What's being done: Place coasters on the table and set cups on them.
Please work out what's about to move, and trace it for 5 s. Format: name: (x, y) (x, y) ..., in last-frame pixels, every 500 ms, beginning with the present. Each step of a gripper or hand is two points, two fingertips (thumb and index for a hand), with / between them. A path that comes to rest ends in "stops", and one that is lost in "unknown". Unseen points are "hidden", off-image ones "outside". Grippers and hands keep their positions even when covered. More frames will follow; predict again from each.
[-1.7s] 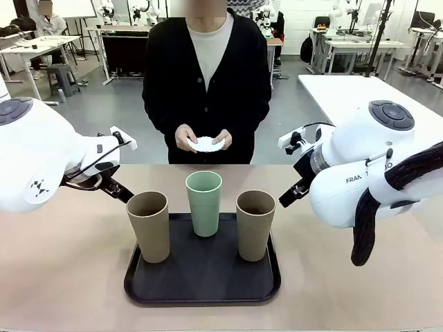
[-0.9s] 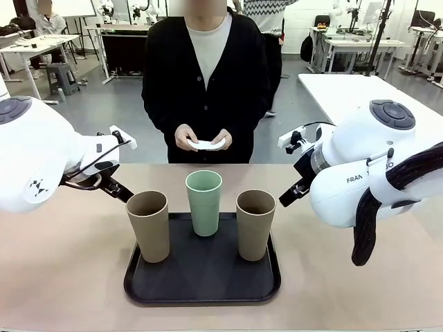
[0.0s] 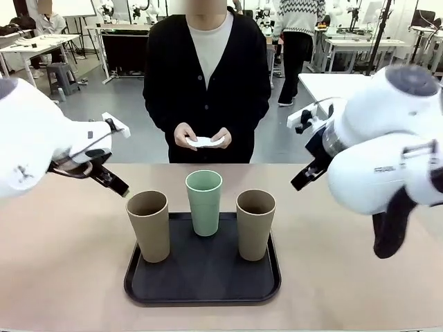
white paper coaster: (201, 142) (201, 142) (201, 142) (201, 142) (202, 142) (202, 142) (202, 142) (194, 143) (146, 157) (89, 196) (87, 197)
white paper coaster: (207, 142) (207, 143) (207, 143) (207, 143) (207, 143) (208, 142) (208, 142) (209, 142) (213, 142) (216, 141) (212, 142)
hand on the left: (196, 140)/(196, 149) (196, 141)/(195, 148) (196, 141)/(195, 148) (197, 141)/(195, 147) (197, 141)/(195, 147) (197, 141)/(195, 147) (197, 141)/(195, 147) (189, 142)/(186, 148) (140, 156)/(135, 158) (85, 193)/(72, 186) (128, 173)/(121, 174)
hand on the right: (211, 140)/(218, 146) (211, 140)/(219, 146) (211, 141)/(219, 147) (211, 142)/(219, 147) (211, 141)/(220, 147) (212, 141)/(220, 147) (212, 141)/(220, 147) (214, 142)/(221, 147) (216, 142)/(224, 147) (219, 140)/(227, 145) (216, 141)/(223, 146)
robot's left gripper: (126, 196)/(104, 180) (79, 194)/(53, 175) (76, 195)/(50, 176) (56, 169)/(39, 179) (21, 139)/(20, 168) (27, 157)/(22, 186) (29, 155)/(21, 186) (35, 154)/(25, 186) stops
robot's right gripper: (320, 170)/(295, 187) (363, 178)/(332, 201) (366, 180)/(334, 199) (375, 160)/(356, 147) (397, 186)/(398, 160) (432, 212)/(435, 185) outside stops

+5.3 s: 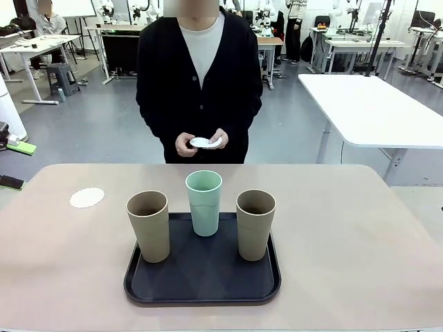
white paper coaster: (206, 142) (197, 145) (196, 145) (198, 143) (207, 141) (213, 141) stops
white paper coaster: (206, 142) (196, 145) (195, 145) (198, 143) (206, 141) (212, 141) stops
hand on the left: (194, 138)/(197, 149) (190, 143)/(187, 149) (189, 143)/(187, 149) (191, 141)/(190, 148) (200, 137)/(199, 145) (207, 139)/(206, 146) stops
hand on the right: (210, 142)/(217, 147) (200, 142)/(207, 148) (199, 142)/(207, 148) (201, 141)/(209, 147) (210, 139)/(214, 145) (216, 140)/(220, 146) stops
robot's left gripper: (34, 155)/(25, 186) (30, 185)/(19, 190) (64, 204)/(59, 179) (58, 201)/(54, 173) (70, 195)/(70, 169) (82, 198)/(97, 171) (80, 210)/(97, 188) (85, 211)/(100, 189) (85, 212)/(101, 190) (85, 218)/(104, 197) (86, 229)/(109, 205)

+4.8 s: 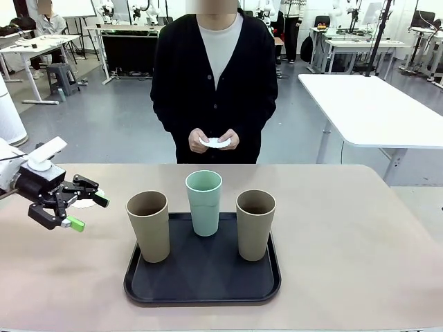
brown plastic cup: (150, 226) (150, 226) (150, 226) (151, 226) (154, 225) (155, 226) (154, 227) (154, 229) (154, 229) (152, 228) (135, 202)
robot's left gripper: (84, 229)/(108, 206) (101, 219)/(118, 195) (118, 225)/(136, 201) (131, 227)/(148, 203) (137, 233)/(155, 209) (140, 238)/(159, 216) (137, 246)/(158, 225) (144, 251)/(165, 229) (154, 256)/(170, 241) (151, 257)/(170, 239) (134, 222)/(155, 203)

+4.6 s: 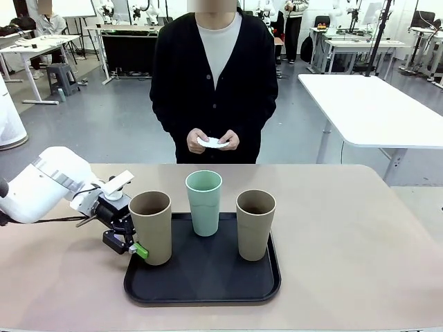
brown plastic cup: (152, 228) (131, 195) (110, 163) (85, 135) (43, 126) (46, 132) (50, 135) (51, 137) (61, 152) (66, 160) (69, 165)
robot's left gripper: (159, 252)/(166, 246) (124, 204)/(144, 185) (96, 171)/(115, 155) (93, 170)/(111, 154) (52, 154)/(65, 142) (57, 158)/(64, 145) (63, 159)/(66, 146) (63, 159)/(66, 146) (70, 176)/(77, 162) (74, 184)/(82, 169) (75, 188)/(84, 174)

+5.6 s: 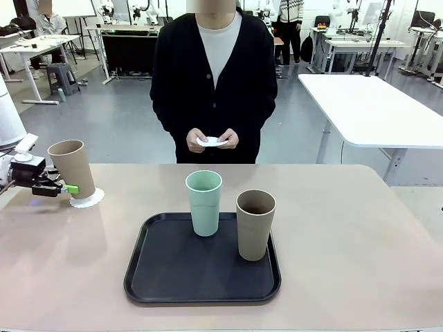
robot's left gripper: (79, 191)/(88, 177) (82, 194)/(91, 181) (82, 195)/(90, 182) (81, 198)/(91, 184) (78, 199)/(89, 183) (77, 198)/(88, 182) (74, 198)/(86, 182) (67, 196)/(78, 181) (53, 185)/(59, 171) (35, 171)/(30, 154) (32, 185)/(25, 168)

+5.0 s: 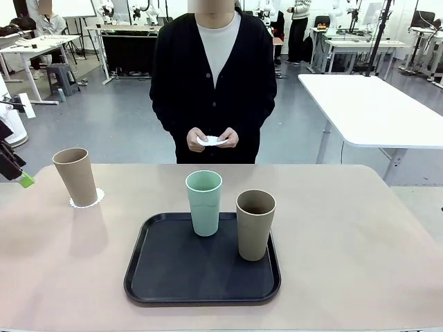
white paper coaster: (213, 141) (213, 141) (213, 142) (213, 142) (213, 142) (213, 142) (213, 142) (213, 143) (221, 143) (263, 151) (324, 196)
white paper coaster: (212, 141) (212, 141) (212, 142) (212, 142) (212, 142) (212, 142) (212, 142) (212, 143) (211, 143) (205, 141) (199, 141)
hand on the left: (207, 140)/(205, 147) (208, 140)/(205, 147) (207, 141)/(205, 148) (207, 142)/(205, 148) (207, 142)/(205, 149) (207, 142)/(205, 149) (207, 142)/(205, 149) (206, 142)/(205, 149) (205, 142)/(204, 149) (202, 140)/(202, 147) (197, 140)/(196, 147)
hand on the right: (217, 140)/(221, 146) (218, 140)/(221, 146) (218, 140)/(221, 147) (218, 141)/(221, 147) (218, 141)/(221, 147) (218, 141)/(221, 147) (218, 141)/(221, 147) (219, 141)/(222, 147) (227, 141)/(232, 146) (264, 148)/(272, 152) (323, 192)/(334, 185)
robot's left gripper: (32, 185)/(25, 168) (28, 185)/(22, 167) (29, 185)/(23, 168) (37, 187)/(19, 179) outside outside outside stops

